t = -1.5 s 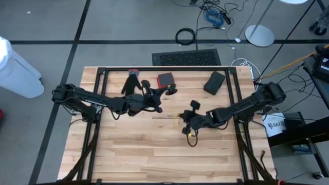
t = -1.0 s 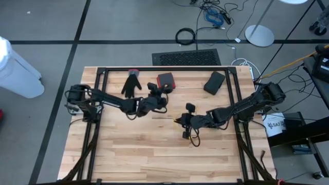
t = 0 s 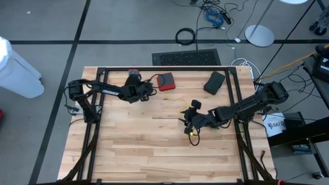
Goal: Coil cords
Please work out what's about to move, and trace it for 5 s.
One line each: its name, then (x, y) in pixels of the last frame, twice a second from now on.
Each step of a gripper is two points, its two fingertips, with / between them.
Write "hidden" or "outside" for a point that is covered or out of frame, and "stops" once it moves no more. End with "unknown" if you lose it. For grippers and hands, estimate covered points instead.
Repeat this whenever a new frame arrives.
robot's left gripper: (144, 83)/(144, 83) (145, 86)/(145, 88) (148, 91)/(149, 93) (151, 95)/(152, 97) stops
robot's right gripper: (179, 118)/(181, 112) (182, 103)/(185, 98) (187, 99)/(190, 95) (180, 102)/(183, 98) (171, 95)/(174, 91) (168, 85)/(171, 83) (168, 86)/(171, 83) (165, 95)/(168, 91) (167, 103)/(169, 99) (162, 100)/(164, 96) (162, 97)/(163, 95)

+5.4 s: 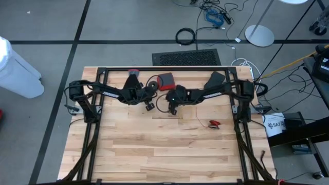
black spool of yellow wire: (153, 86) (172, 100) (195, 95) (200, 93) stops
spool of red wire: (214, 125) (214, 125) (216, 125) (217, 125) hidden hidden (217, 126) (216, 126) (207, 136) (200, 136) (197, 133)
robot's right gripper: (170, 101)/(170, 101) (195, 99)/(195, 99) (214, 94)/(214, 94) (211, 97)/(214, 92) (212, 120)/(215, 115) (215, 132)/(217, 128) (218, 130)/(220, 125) (218, 127)/(218, 127) (210, 140)/(210, 140) (203, 139)/(203, 139) (200, 135)/(200, 135)

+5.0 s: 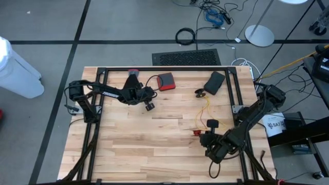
spool of red wire: (197, 133) (192, 130) (186, 127) (181, 124) (181, 120) (180, 116) stops
robot's left gripper: (151, 95)/(152, 96) (159, 95)/(160, 97) (173, 102)/(173, 105) (174, 115)/(174, 118) (175, 115)/(174, 119) (175, 108)/(175, 113) (175, 114)/(174, 119) (176, 113)/(175, 118) (175, 113)/(175, 118) (175, 112)/(175, 117) (175, 113)/(175, 115)
robot's right gripper: (200, 135)/(200, 135) (197, 134)/(197, 134) (192, 131)/(192, 131) (185, 126)/(185, 126) (181, 123)/(181, 123) (185, 118)/(185, 118) (183, 117)/(183, 117) stops

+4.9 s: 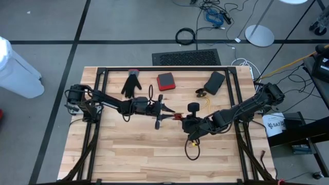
spool of red wire: (178, 117) (179, 114) (179, 113) (179, 114) (178, 112) (178, 108) (178, 102) (180, 103) (180, 110) stops
robot's left gripper: (175, 112)/(175, 116) (175, 113)/(175, 113) (175, 112)/(175, 112) (175, 111)/(175, 111) (175, 111)/(175, 111) (174, 106)/(174, 106) (175, 99)/(175, 99) (176, 102)/(176, 102) (176, 109)/(176, 109) (175, 108)/(175, 108) (175, 106)/(175, 106)
robot's right gripper: (181, 119)/(181, 119) (182, 116)/(182, 116) (189, 116)/(190, 112) (187, 121)/(188, 117) (188, 118)/(188, 117) (180, 118)/(180, 118) (179, 123)/(179, 123) (192, 115)/(192, 115) (192, 113)/(192, 112) (192, 112)/(194, 109) (187, 112)/(190, 109)

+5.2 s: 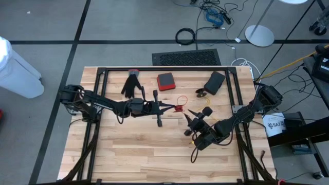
spool of red wire: (178, 108) (177, 110) (178, 112) (178, 113) (178, 113) (177, 113) (177, 114) (177, 113) (175, 101) (175, 97) (175, 95)
robot's left gripper: (175, 106)/(175, 106) (174, 108)/(174, 108) (174, 109)/(174, 109) (174, 109)/(174, 109) (174, 110)/(174, 110) (174, 110)/(174, 110) (174, 111)/(174, 111) (173, 111)/(173, 111) (171, 100)/(171, 100) (170, 94)/(170, 94) (170, 94)/(170, 94)
robot's right gripper: (185, 113)/(188, 110) (180, 115)/(183, 111) (176, 117)/(178, 113) (181, 120)/(184, 116) (181, 111)/(184, 108) (179, 109)/(181, 106) (180, 108)/(181, 107) (182, 107)/(182, 107) (178, 117)/(178, 117) (174, 121)/(174, 121) (176, 118)/(176, 118)

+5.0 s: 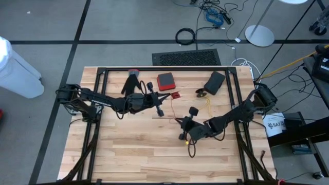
spool of red wire: (175, 95) (175, 98) (176, 101) (178, 106) (178, 109) (178, 109) (179, 110) (179, 112) stops
robot's left gripper: (170, 94)/(170, 94) (170, 95)/(170, 95) (172, 99)/(172, 99) (174, 103)/(174, 103) (174, 106)/(174, 106) (174, 106)/(174, 107) (174, 106)/(174, 111) (176, 109)/(175, 114) (176, 107)/(176, 110) (176, 109)/(176, 111) (175, 110)/(175, 110)
robot's right gripper: (176, 118)/(176, 118) (177, 118)/(180, 114) (186, 115)/(189, 111) (184, 113)/(186, 108) (181, 112)/(182, 110) (182, 112)/(182, 112) (182, 113)/(183, 113) (181, 116)/(181, 116) stops

